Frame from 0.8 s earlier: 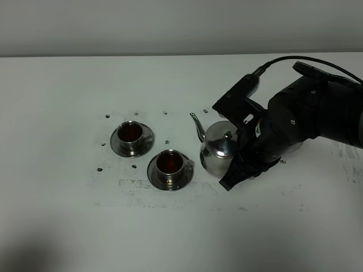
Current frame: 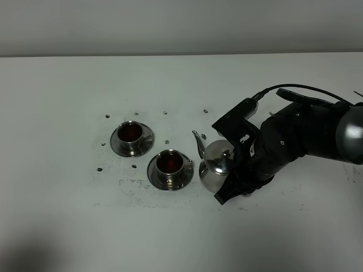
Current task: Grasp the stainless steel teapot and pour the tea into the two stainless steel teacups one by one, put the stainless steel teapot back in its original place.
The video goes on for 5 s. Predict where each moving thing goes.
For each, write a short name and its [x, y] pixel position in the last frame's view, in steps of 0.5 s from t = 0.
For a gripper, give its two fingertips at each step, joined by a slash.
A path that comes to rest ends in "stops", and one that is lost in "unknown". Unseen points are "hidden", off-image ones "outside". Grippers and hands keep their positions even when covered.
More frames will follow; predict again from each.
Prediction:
stainless steel teapot: [220, 166] [261, 134] [289, 115] [284, 118] [284, 123] stops
black robot gripper: [237, 189]/[246, 183] [275, 157]/[285, 153] [299, 138]/[310, 135] [293, 138]/[303, 135] [296, 137]/[306, 135] [310, 119]/[321, 119] [324, 101]/[335, 103] [336, 86]/[347, 90] outside outside outside

